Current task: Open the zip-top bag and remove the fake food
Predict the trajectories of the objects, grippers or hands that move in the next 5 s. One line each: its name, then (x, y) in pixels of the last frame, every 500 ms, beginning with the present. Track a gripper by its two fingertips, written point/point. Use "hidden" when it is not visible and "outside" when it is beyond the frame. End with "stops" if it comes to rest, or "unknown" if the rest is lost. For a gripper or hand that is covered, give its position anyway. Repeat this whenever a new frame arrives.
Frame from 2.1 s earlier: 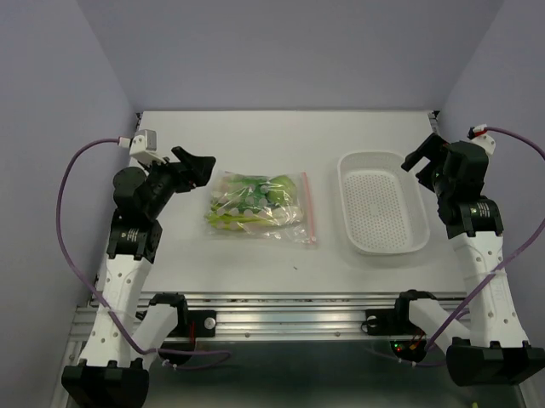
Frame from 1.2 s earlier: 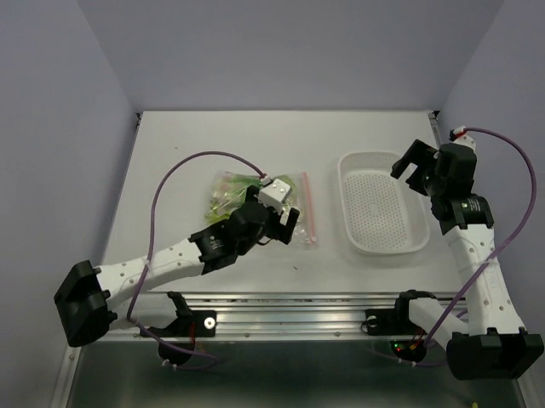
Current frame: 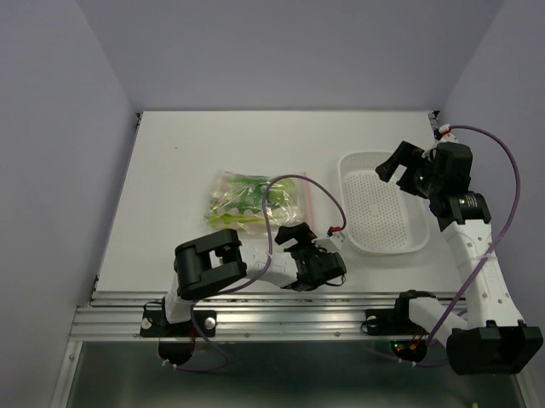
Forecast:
clear zip-top bag: (260, 207) (260, 206) (260, 205) (260, 205) (260, 201) (258, 197) (258, 195) stops
fake celery stalk: (254, 218) (254, 218) (254, 217) (254, 216) (254, 211) (253, 206) (253, 203) (254, 202) (254, 201) (254, 201) (252, 196)
robot's left gripper: (283, 227)/(299, 244) (287, 225)/(302, 241) (291, 224)/(301, 235) (296, 229)/(296, 229) (296, 208)/(296, 208) (288, 197)/(288, 197) (294, 201)/(294, 201) (293, 197)/(293, 197) (294, 198)/(294, 198) (295, 198)/(295, 198) (287, 188)/(287, 188)
robot's right gripper: (377, 168)/(402, 178) (377, 167)/(402, 177) (378, 167)/(403, 177) (377, 168)/(403, 177) (358, 172)/(381, 170) (334, 199)/(342, 173) (310, 211)/(313, 181) (302, 213)/(304, 186) (300, 200)/(301, 186) (302, 194)/(302, 192) (301, 193)/(301, 191)

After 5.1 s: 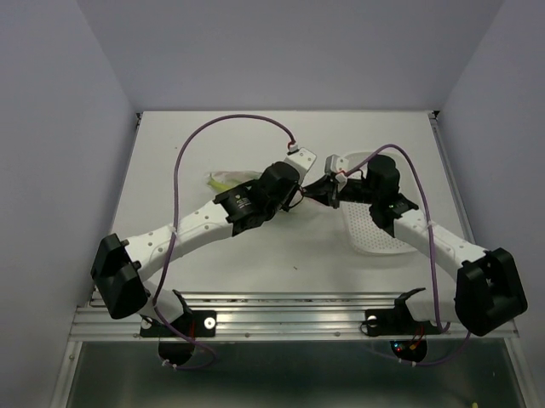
clear zip-top bag: (258, 191) (249, 191) (240, 191) (234, 191) (233, 192) (237, 195) (240, 199) (239, 202) stops
fake celery stalk: (252, 195) (243, 195) (234, 195) (227, 196) (226, 198) (228, 199) (231, 201) (232, 206) stops
round pale green fake cabbage: hidden hidden hidden (264, 194) (262, 195) (263, 202) (265, 207) hidden hidden hidden hidden
dark green fake leafy vegetable: (250, 186) (240, 187) (229, 188) (223, 189) hidden hidden (230, 193) (231, 196) stops
robot's left gripper: (285, 187)/(285, 187) (270, 179)/(270, 179) (253, 178)/(253, 178) (247, 180)/(247, 180) (247, 181)/(247, 181) (257, 189)/(257, 189) (265, 199)/(265, 199) (270, 204)/(270, 204) stops
robot's right gripper: (301, 193)/(301, 191) (301, 194)/(301, 192) (298, 194)/(298, 192) (297, 194)/(298, 192) (297, 190)/(298, 188) (298, 200)/(309, 177) (305, 195)/(324, 191) (295, 207)/(310, 206) (289, 201)/(306, 201) (285, 201)/(300, 202) (277, 200)/(289, 197)

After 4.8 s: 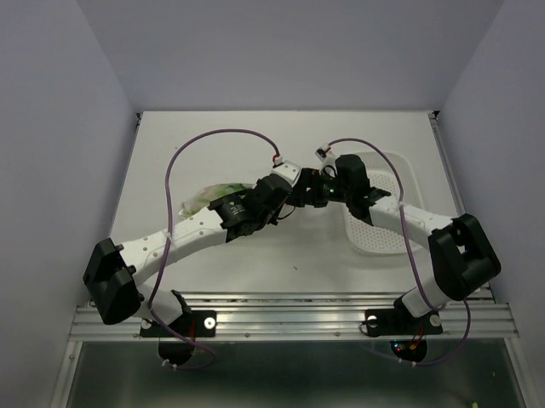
clear zip-top bag: (240, 203) (240, 203) (241, 201) (242, 200) (243, 200) (248, 200) (255, 201) stops
fake celery stalk: (232, 207) (233, 207) (233, 206) (235, 205) (238, 205) (250, 207) (269, 208) (285, 205) (306, 196) (337, 183) (375, 170)
dark green fake leafy vegetable: (232, 197) (232, 197) (232, 195) (234, 194) (236, 193) (243, 192) (250, 192) stops
robot's left gripper: (271, 206)/(271, 206) (272, 206)/(272, 206) (271, 206)/(271, 206) (274, 207)/(274, 207) (275, 207)/(275, 207) (271, 208)/(271, 208) (269, 204)/(269, 204) (268, 202)/(268, 202) (267, 198)/(267, 198) (263, 194)/(263, 194) (262, 193)/(262, 193)
robot's right gripper: (280, 201)/(295, 201) (274, 204)/(285, 199) (270, 212)/(280, 207) (269, 218)/(277, 215) (274, 215)/(281, 213) (288, 215)/(295, 213) (307, 214)/(315, 211) (319, 209)/(328, 207) (341, 196)/(352, 192) (369, 185)/(383, 183) (401, 178)/(417, 179)

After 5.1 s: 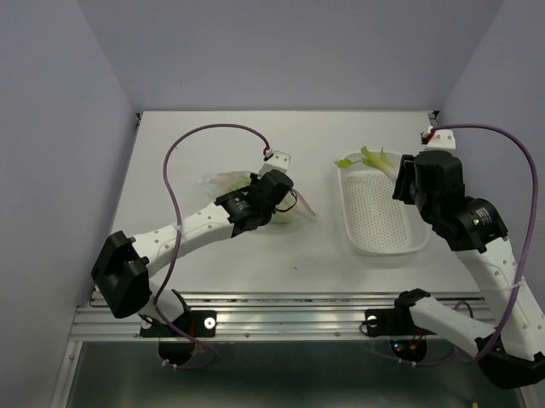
fake celery stalk: (380, 168) (390, 179) (387, 184) (381, 193) (378, 199) stops
robot's left gripper: (262, 193)/(262, 193) (263, 194)/(263, 194) (263, 194)/(263, 194) (265, 191)/(265, 191) (265, 191)/(265, 191) (265, 192)/(265, 192) (266, 193)/(266, 193) (268, 195)/(268, 195) (271, 198)/(271, 198) stops
robot's right gripper: (401, 179)/(417, 180) (402, 189)/(418, 191) (398, 191)/(413, 193) (391, 202)/(405, 203) (385, 206)/(408, 208) (378, 205)/(410, 208) (322, 194)/(343, 194) (298, 201)/(317, 207) (284, 206)/(304, 211) (276, 206)/(298, 210) (268, 205)/(290, 209)

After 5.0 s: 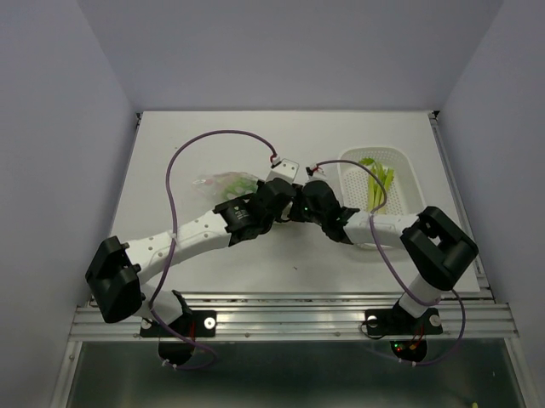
round pale green fake cabbage: (278, 209) (275, 209) (280, 209) (289, 211) (318, 211) (374, 207) (404, 216) (402, 228) (400, 228) hidden hidden
robot's right gripper: (268, 205)/(290, 209) (271, 207)/(283, 209) (277, 205)/(287, 206) (285, 210)/(296, 210) (310, 203)/(323, 204) (386, 192)/(399, 199) (402, 210)/(417, 218) (392, 204)/(419, 219) (342, 192)/(361, 198) (291, 207)/(310, 211) (278, 209)/(298, 214)

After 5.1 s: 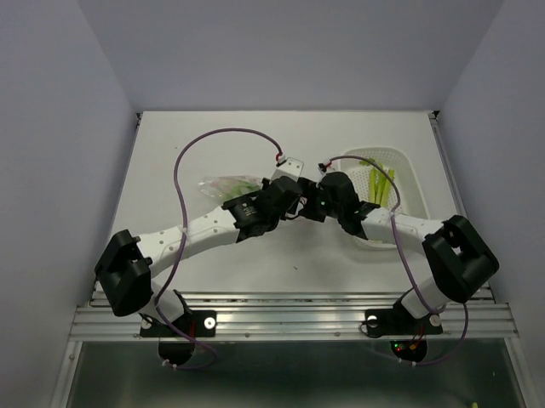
clear zip-top bag: (257, 199) (258, 197) (258, 197) (259, 194) (258, 195) (256, 197) (253, 201) (251, 214) (252, 231) (254, 239) (255, 242)
robot's left gripper: (277, 200)/(277, 200) (278, 196)/(278, 196) (279, 195)/(279, 195) (282, 193)/(282, 193) (285, 195)/(285, 195) (284, 194)/(284, 194) (285, 196)/(285, 196) (289, 199)/(289, 199) (293, 216)/(293, 216) (295, 222)/(295, 222) (295, 221)/(295, 221)
robot's right gripper: (277, 207)/(296, 212) (269, 206)/(286, 211) (274, 208)/(284, 211) (272, 217)/(283, 218) (270, 212)/(281, 213) (262, 206)/(272, 206) (256, 205)/(265, 204) (246, 202)/(253, 200) (246, 220)/(252, 218) (246, 225)/(246, 225) (257, 220)/(257, 220)

